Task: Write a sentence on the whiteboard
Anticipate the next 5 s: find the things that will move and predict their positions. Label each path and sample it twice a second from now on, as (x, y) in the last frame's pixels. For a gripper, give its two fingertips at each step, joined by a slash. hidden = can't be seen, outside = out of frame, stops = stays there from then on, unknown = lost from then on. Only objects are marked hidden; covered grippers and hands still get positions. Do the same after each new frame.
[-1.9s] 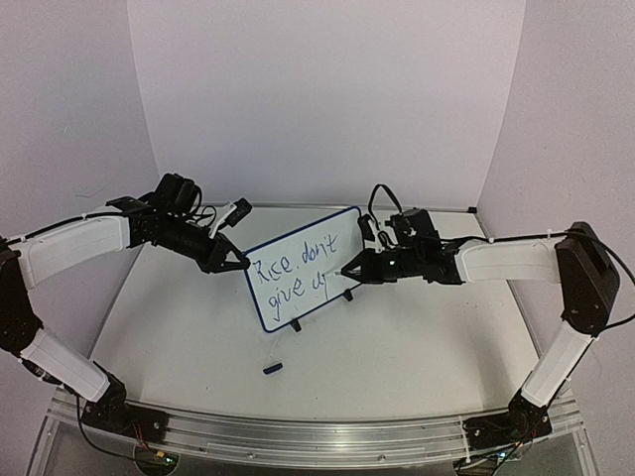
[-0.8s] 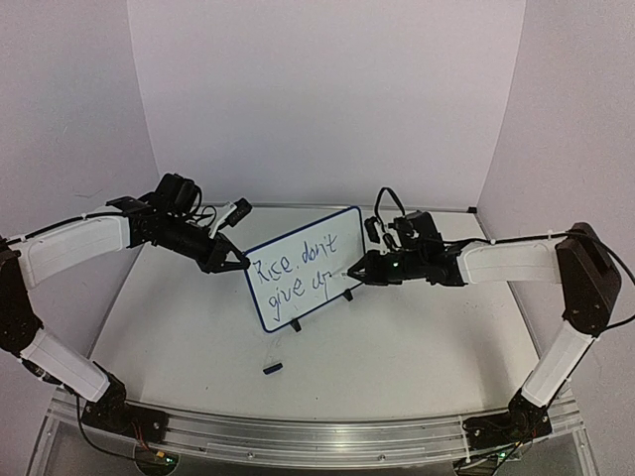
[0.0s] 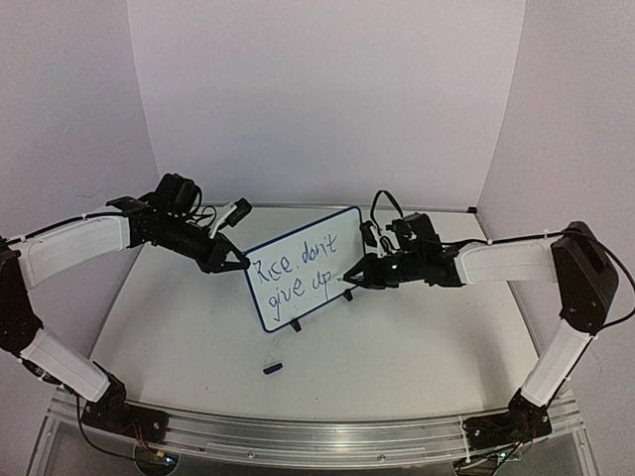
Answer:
white marker pen: (352, 278) (367, 267) (365, 272) (363, 274) (363, 274) (363, 275) (363, 275) (373, 271) (386, 262) (399, 253) (410, 260)
left gripper: (249, 266)/(249, 262) (249, 266)/(249, 262) (249, 266)/(249, 262) (249, 266)/(249, 262) (249, 266)/(249, 262) (249, 266)/(249, 262) (249, 266)/(249, 262) (250, 268)/(250, 264) (234, 271)/(234, 266) (219, 279)/(219, 273) (237, 331)/(237, 326)
right gripper: (343, 280)/(343, 276) (359, 269)/(360, 265) (357, 274)/(358, 270) (355, 276)/(356, 272) (354, 276)/(355, 272) (354, 277)/(355, 273) (354, 277)/(355, 273) (365, 273)/(366, 269) (379, 263)/(379, 259) (393, 254)/(393, 249) (404, 262)/(405, 257)

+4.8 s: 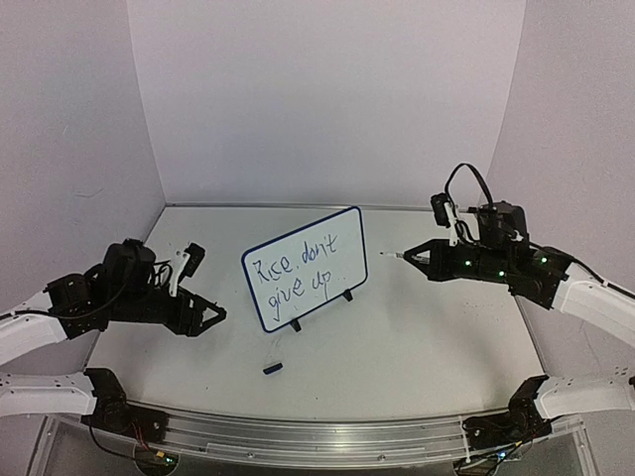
white marker pen: (409, 257) (411, 266) (412, 271) (412, 271) (412, 271) (410, 277) (397, 295) (367, 324) (361, 333) (356, 337) (355, 337)
blue marker cap: (273, 368) (273, 368) (273, 368) (273, 367) (276, 370) (281, 367) (292, 358) (304, 352) (306, 358) stops
left gripper: (225, 316)/(225, 311) (257, 354)/(255, 348) (278, 375)/(274, 368) (277, 376)/(273, 368) (277, 374)/(274, 369) (282, 370)/(280, 366) (292, 361)/(290, 357) (303, 356)/(301, 351) (303, 362)/(302, 357) stops
right gripper: (403, 258)/(404, 253) (405, 267)/(406, 262) (407, 273)/(408, 268) (407, 273)/(408, 268) (407, 273)/(408, 268) (406, 279)/(407, 274) (394, 297)/(395, 292) (368, 324)/(367, 318) (362, 332)/(361, 326) (357, 336)/(355, 331) (356, 336)/(354, 330)

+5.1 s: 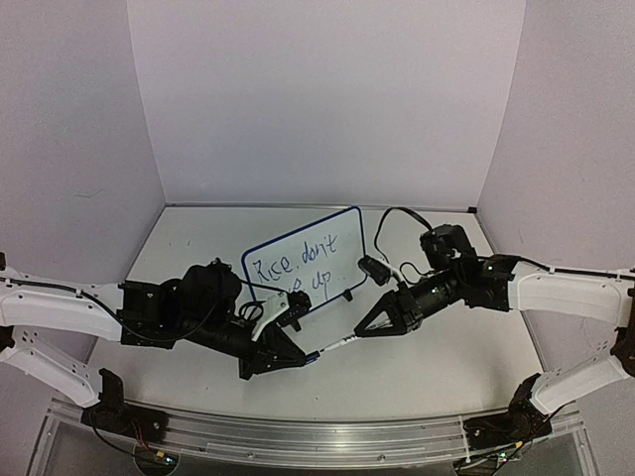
white marker pen: (354, 337) (354, 338) (352, 341) (350, 340) (350, 341) (352, 344) (353, 344) (382, 307) (398, 311) (398, 319) (398, 320)
blue marker cap: (311, 357) (311, 358) (312, 358) (314, 357) (320, 355) (324, 357) (326, 357) (358, 313) (379, 305) stops
left gripper: (307, 362)/(306, 356) (308, 363)/(307, 357) (308, 363)/(307, 357) (310, 362)/(309, 356) (316, 360)/(315, 353) (320, 362)/(319, 355) (323, 363)/(322, 357) (296, 294)/(281, 276) (261, 265)/(255, 258) (218, 236)/(215, 230) (178, 246)/(173, 230)
right gripper: (355, 336)/(354, 330) (355, 337)/(354, 331) (353, 340)/(352, 334) (350, 339)/(349, 333) (347, 342)/(345, 335) (347, 345)/(345, 338) (348, 346)/(346, 340) (377, 308)/(376, 303) (396, 306)/(394, 301) (415, 298)/(406, 291) (447, 287)/(441, 270)

